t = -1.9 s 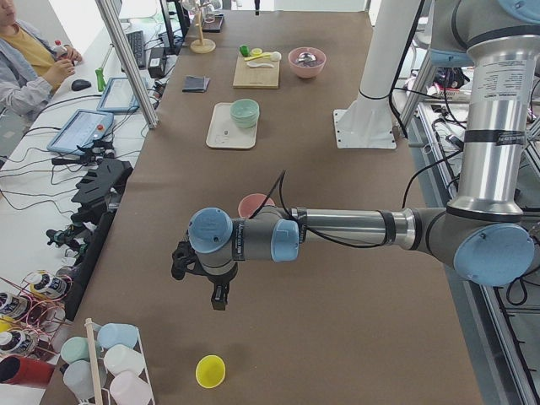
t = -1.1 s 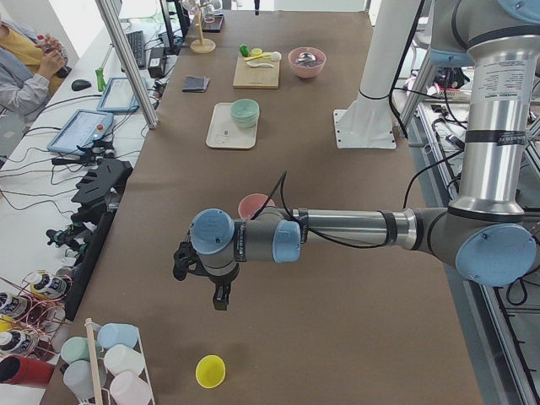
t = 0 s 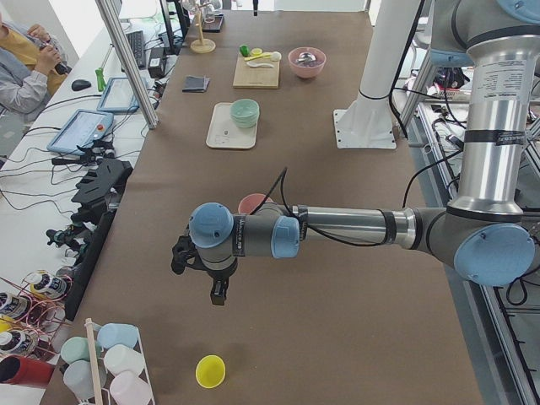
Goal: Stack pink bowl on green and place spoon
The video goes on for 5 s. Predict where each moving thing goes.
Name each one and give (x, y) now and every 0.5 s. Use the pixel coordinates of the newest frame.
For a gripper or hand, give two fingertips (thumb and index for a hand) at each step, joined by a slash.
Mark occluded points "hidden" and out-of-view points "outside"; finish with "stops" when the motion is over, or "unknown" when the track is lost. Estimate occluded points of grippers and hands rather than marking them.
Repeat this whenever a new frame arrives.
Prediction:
small pink bowl: (256, 210) (256, 210) (256, 210) (256, 210) (256, 210) hidden hidden hidden hidden hidden (242, 96)
cola bottle: (51, 56) (52, 57) (53, 57) (53, 57) (53, 57) (52, 57) (52, 56) (51, 56) (52, 60) (46, 52) (39, 43)
hand on the left: (45, 46)/(51, 46) (46, 48)/(54, 48) (47, 49)/(55, 49) (47, 49)/(55, 49) (47, 49)/(55, 49) (47, 49)/(55, 49) (47, 49)/(54, 49) (46, 49)/(54, 49) (38, 44)/(45, 43) (26, 34)/(32, 33) (14, 23)/(19, 22)
hand on the right: (34, 34)/(30, 30) (37, 35)/(33, 30) (36, 35)/(32, 31) (35, 36)/(31, 32) (35, 36)/(31, 32) (35, 35)/(32, 31) (34, 34)/(34, 30) (33, 32)/(36, 30) (44, 34)/(41, 30) (47, 41)/(44, 36) (50, 48)/(47, 43)
robot's left gripper: (223, 297)/(229, 265) (218, 288)/(226, 257) (216, 264)/(222, 236) (224, 237)/(228, 212) (236, 228)/(239, 207) (243, 235)/(247, 215) (246, 233)/(249, 221) (250, 222)/(251, 221) (240, 172)/(240, 171) (242, 120)/(242, 120) (241, 108)/(241, 107)
robot's right gripper: (257, 16)/(257, 8) (256, 19)/(255, 12) (256, 28)/(255, 21) (255, 46)/(255, 39) (255, 58)/(256, 51) (256, 60)/(257, 53) (256, 60)/(257, 53) (256, 59)/(257, 53) (256, 62)/(258, 55) (258, 66)/(260, 59) (259, 67)/(260, 60)

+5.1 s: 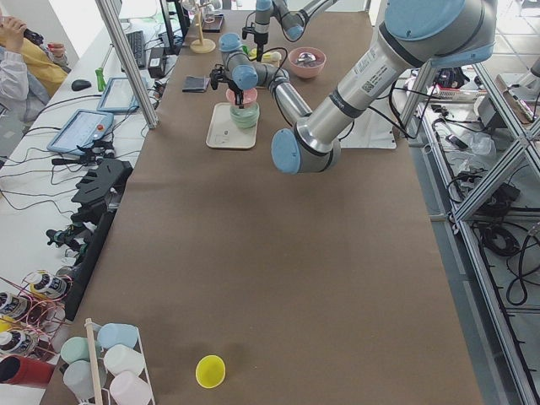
small pink bowl: (242, 96) (243, 100) (244, 104) (245, 109) stops
white spoon: hidden hidden hidden (259, 65) (259, 65) (257, 71) (252, 81) (248, 91) (249, 97) (251, 100) (253, 103)
cola bottle: (37, 40) (34, 36) (31, 32) (27, 28) (36, 43) (42, 52) (46, 55) (50, 58) (49, 55) (47, 51) (46, 48)
hand on the left: (10, 20)/(15, 19) (8, 17)/(13, 15) (6, 14)/(11, 12) (4, 10)/(9, 9) (22, 29)/(29, 28) (34, 40)/(41, 39) (38, 43)/(45, 42) (42, 46)/(49, 45) (43, 45)/(49, 44) (43, 44)/(48, 41) (43, 43)/(47, 40)
hand on the right: (51, 51)/(48, 45) (51, 51)/(48, 45) (51, 51)/(48, 45) (51, 51)/(48, 45) (47, 40)/(45, 35) (42, 35)/(40, 30) (37, 34)/(34, 30) (32, 33)/(28, 30) (31, 32)/(27, 28) stops
robot's left gripper: (242, 109)/(242, 108) (245, 111)/(245, 109) (233, 110)/(233, 95) (226, 108)/(224, 90) (223, 108)/(221, 90) (222, 115)/(220, 95) (218, 151)/(221, 130) (215, 171)/(220, 149) (215, 172)/(219, 150) (215, 173)/(219, 151) (211, 209)/(219, 186)
robot's right gripper: (259, 67)/(260, 60) (258, 68)/(260, 60) (259, 69)/(260, 62) (259, 70)/(260, 65) (259, 67)/(259, 67) (249, 67)/(249, 67) (241, 84)/(241, 83) (246, 98)/(246, 97) (247, 101)/(249, 98) (243, 95)/(249, 88) (237, 60)/(240, 52)

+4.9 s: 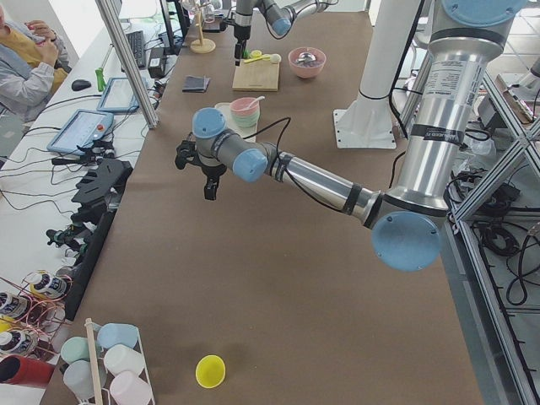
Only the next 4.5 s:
cola bottle: (46, 48) (46, 49) (47, 51) (49, 53) (51, 55) (58, 54) (67, 50) (74, 47) stops
hand on the left: (43, 43)/(47, 40) (43, 43)/(48, 40) (43, 43)/(48, 40) (41, 44)/(47, 40) (44, 43)/(50, 40) (49, 47)/(56, 45) (57, 54)/(65, 55) (59, 55)/(66, 56) (48, 41)/(52, 38) (36, 27)/(38, 19)
hand on the right: (31, 30)/(27, 24) (32, 30)/(27, 25) (32, 30)/(28, 25) (30, 32)/(25, 28) (32, 32)/(28, 27) (39, 32)/(38, 27) (53, 33)/(56, 29) (62, 33)/(68, 31) stops
robot's left gripper: (213, 195)/(220, 172) (206, 261)/(216, 235) (207, 310)/(216, 279) (206, 313)/(212, 281) (204, 311)/(210, 279) (204, 298)/(208, 266) (204, 294)/(209, 262) (210, 288)/(215, 257) (212, 287)/(217, 256) (218, 289)/(222, 258)
robot's right gripper: (238, 69)/(242, 62) (241, 38)/(241, 30) (247, 22)/(245, 15) (248, 21)/(245, 14) (249, 21)/(247, 15) (251, 22)/(249, 15) (253, 22)/(251, 15) (256, 22)/(254, 15) (260, 21)/(258, 14) (266, 18)/(263, 10)

